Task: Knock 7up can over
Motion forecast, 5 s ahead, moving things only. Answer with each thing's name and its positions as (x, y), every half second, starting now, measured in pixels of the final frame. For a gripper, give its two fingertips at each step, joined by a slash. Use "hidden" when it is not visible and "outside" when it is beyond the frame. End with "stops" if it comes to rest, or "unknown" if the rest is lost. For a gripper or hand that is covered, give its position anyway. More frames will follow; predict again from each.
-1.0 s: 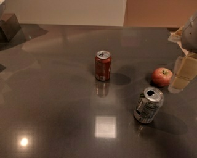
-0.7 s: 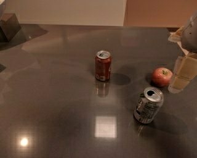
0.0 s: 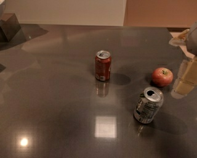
robot gripper: (170, 43)/(176, 96) (166, 53)/(175, 112) (159, 64)/(169, 124) (155, 71)/(163, 130) (153, 75)/(160, 133) (150, 82)/(154, 124) (148, 90)/(147, 115) (146, 87)/(147, 113) (145, 85)/(146, 111) (142, 87)/(146, 114) (140, 89)/(146, 115)

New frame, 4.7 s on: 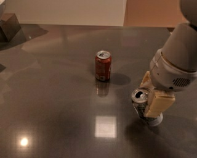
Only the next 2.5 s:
silver 7up can: (147, 107) (147, 107) (147, 106) (145, 105) (140, 106) (135, 107)
robot gripper: (141, 88)/(146, 115) (140, 90)/(146, 115) (138, 90)/(145, 115) (136, 90)/(144, 115) (139, 84)/(148, 125) (142, 78)/(153, 136)

